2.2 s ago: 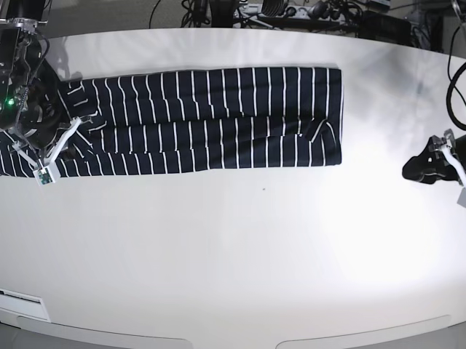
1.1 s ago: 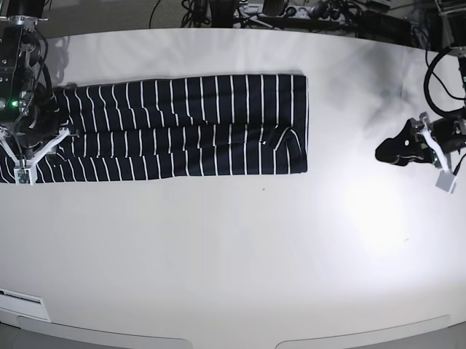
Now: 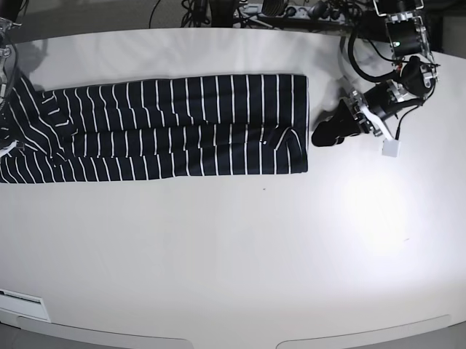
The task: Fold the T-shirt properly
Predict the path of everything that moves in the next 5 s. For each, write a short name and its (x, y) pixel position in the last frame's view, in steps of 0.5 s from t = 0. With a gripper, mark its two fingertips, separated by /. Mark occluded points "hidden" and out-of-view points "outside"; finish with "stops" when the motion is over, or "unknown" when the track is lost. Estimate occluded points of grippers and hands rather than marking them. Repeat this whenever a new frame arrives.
navy T-shirt with white stripes: (143, 128) (143, 128) (143, 128) (143, 129) (143, 129) (151, 130) (190, 132) (224, 135) (224, 135) (220, 137) (211, 140)
robot's left gripper: (316, 140)/(309, 141) (309, 142)/(297, 143) (314, 142)/(296, 149) (277, 129)/(260, 135) (285, 147)/(266, 154) (296, 150)/(294, 151) (346, 154)/(344, 154) (386, 162)/(384, 163) (382, 163)/(379, 164) (381, 163)/(379, 164) (347, 163)/(345, 162)
robot's right gripper: outside outside outside outside outside outside (47, 176)/(46, 176) (60, 159)/(59, 160) (65, 165)/(64, 165) (89, 159)/(88, 159) (89, 157)/(88, 157)

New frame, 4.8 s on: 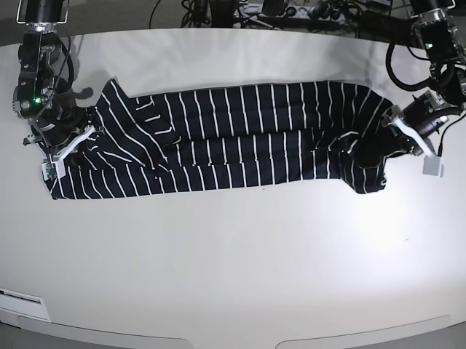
navy T-shirt with white stripes: (216, 140) (202, 140) (180, 142) (178, 142) (178, 142) (178, 142) (181, 144) (194, 148) (198, 148) stops
robot's left gripper: (361, 169)/(360, 169) (323, 168)/(322, 166) (258, 174)/(256, 172) (249, 183)/(242, 178) (252, 188)/(237, 176) (257, 169)/(257, 168) (271, 146)/(271, 146) (293, 148)/(293, 148) stops
robot's right gripper: (89, 158)/(88, 158) (89, 157)/(88, 157) (90, 156)/(89, 157) (90, 156)/(89, 156) (90, 156)/(89, 156) (89, 157)/(88, 157) (89, 159)/(88, 159) (55, 189)/(37, 189) (68, 156)/(58, 151) (81, 152)/(71, 148) (93, 152)/(81, 149)

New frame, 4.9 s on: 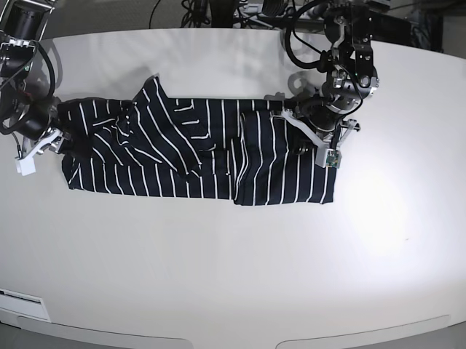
navy T-shirt with white stripes: (198, 148) (198, 150) (198, 151) (182, 153) (155, 156) (137, 160) (153, 169) (169, 165) (184, 159) (199, 152) (202, 152)
robot's left gripper: (294, 147)/(294, 147) (294, 147)/(294, 147) (294, 148)/(294, 148) (285, 162)/(273, 161) (257, 184)/(243, 176) (303, 178)/(290, 171) (301, 154)/(288, 148) (302, 153)/(290, 147) (303, 153)/(290, 147) (292, 149)/(292, 149) (239, 132)/(239, 132)
robot's right gripper: (93, 152)/(81, 149) (103, 156)/(91, 152) (100, 152)/(98, 151) (86, 163)/(84, 163) (72, 167)/(70, 167) (28, 195)/(25, 195) (81, 213)/(78, 214) (147, 194)/(145, 196) (217, 170)/(209, 178) (250, 179)/(250, 180) (209, 233)/(208, 233)

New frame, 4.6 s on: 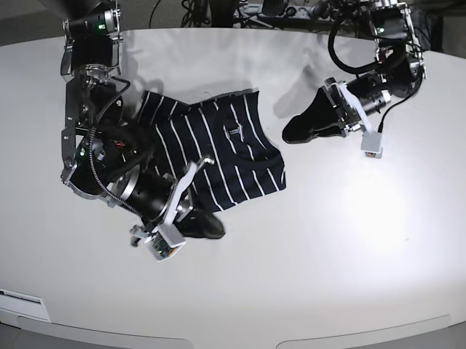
navy T-shirt with white stripes: (202, 151) (201, 152) (200, 154) (207, 152) (213, 150) (219, 148) stops
robot's left gripper: (287, 144)/(287, 143) (229, 128)/(229, 128) (243, 130)/(243, 130) (269, 174)/(268, 174) (244, 204)/(244, 204) (247, 230)/(247, 230) (264, 212)/(264, 211) (320, 169)/(320, 168) (346, 90)/(346, 89) outside outside
robot's right gripper: (231, 220)/(230, 221) (204, 237)/(204, 237) (171, 211)/(171, 211) (157, 163)/(156, 164) (167, 134)/(166, 135) (175, 126)/(174, 127) (129, 198)/(128, 199) (140, 160)/(139, 161) (104, 96)/(103, 97) (106, 20)/(105, 21) outside

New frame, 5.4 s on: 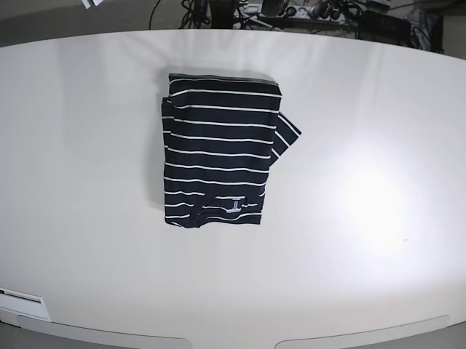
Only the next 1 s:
robot's left gripper: outside (320, 9)/(320, 9) (299, 18)/(299, 18)
robot's right gripper: outside (137, 21)/(136, 22) (164, 22)/(164, 22)

